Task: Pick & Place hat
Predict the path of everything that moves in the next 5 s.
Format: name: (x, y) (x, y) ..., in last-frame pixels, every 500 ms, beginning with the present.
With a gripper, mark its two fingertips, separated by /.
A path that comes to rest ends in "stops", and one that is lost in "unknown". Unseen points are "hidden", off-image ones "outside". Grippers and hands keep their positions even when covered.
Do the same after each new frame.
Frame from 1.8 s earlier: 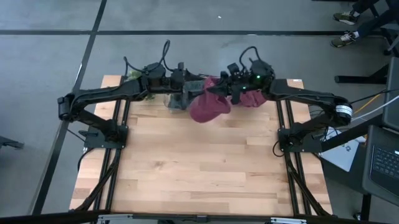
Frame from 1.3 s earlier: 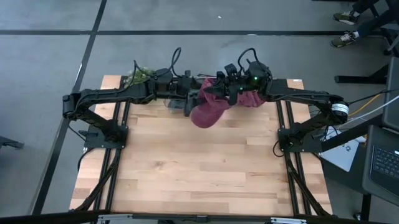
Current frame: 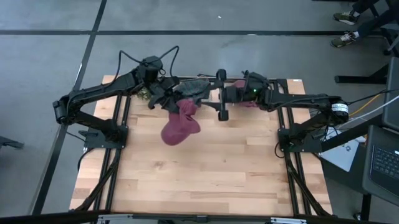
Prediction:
maroon baseball cap: (180, 123) (185, 129) (185, 126) (185, 123) (186, 121) (190, 124) (190, 127) (192, 128) (191, 128) (226, 110) (232, 83)
robot's left gripper: (183, 114)/(183, 114) (188, 120)/(188, 120) (186, 114)/(186, 114) (185, 113)/(185, 113) (187, 112)/(187, 112) (191, 114)/(191, 114) (193, 118)/(192, 118) (194, 117)/(194, 118) (194, 117)/(190, 119) (195, 103)/(191, 105) (197, 102)/(193, 104)
robot's right gripper: (199, 101)/(199, 90) (197, 105)/(197, 94) (197, 105)/(197, 94) (197, 105)/(196, 93) (197, 103)/(197, 91) (198, 109)/(197, 97) (198, 109)/(197, 98) (197, 106)/(197, 104) (202, 107)/(202, 106) (224, 92)/(224, 91) (239, 71)/(240, 70)

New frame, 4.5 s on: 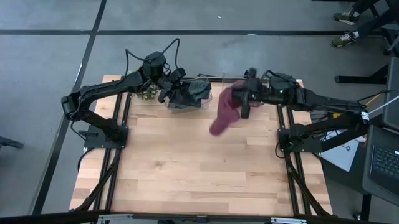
maroon baseball cap: (226, 110) (232, 83) (239, 78) (242, 82) (245, 86) (246, 88) (247, 88) (247, 88) (246, 90) (244, 93) (243, 99)
crumpled maroon hat: (250, 94) (250, 94) (250, 94) (250, 94) (250, 94) (250, 94) (250, 94) (250, 94) (250, 95) (249, 97) (247, 103)
robot's right gripper: (224, 92)/(224, 91) (239, 71)/(240, 70) (246, 63)/(247, 62) (257, 67)/(259, 66) (263, 67)/(264, 65) (254, 71)/(255, 70) (257, 72)/(258, 70) (257, 67)/(258, 65) (255, 77)/(256, 76) (251, 98)/(251, 97) (248, 111)/(249, 108)

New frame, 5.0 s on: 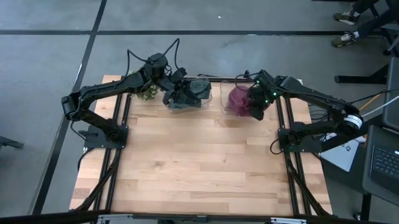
robot's left gripper: (198, 100)/(195, 103) (198, 100)/(195, 103) (198, 101)/(195, 103) (201, 95)/(199, 100) (187, 90)/(187, 96) (178, 93)/(180, 98) (168, 93)/(171, 98) (162, 103)/(164, 107) (160, 106)/(161, 111) (158, 112)/(159, 119) (159, 114)/(160, 120)
robot's right gripper: (248, 111)/(249, 108) (251, 109)/(254, 102) (256, 100)/(260, 94) (257, 108)/(258, 100) (258, 111)/(258, 103) (254, 106)/(257, 99) (251, 113)/(254, 104) stops

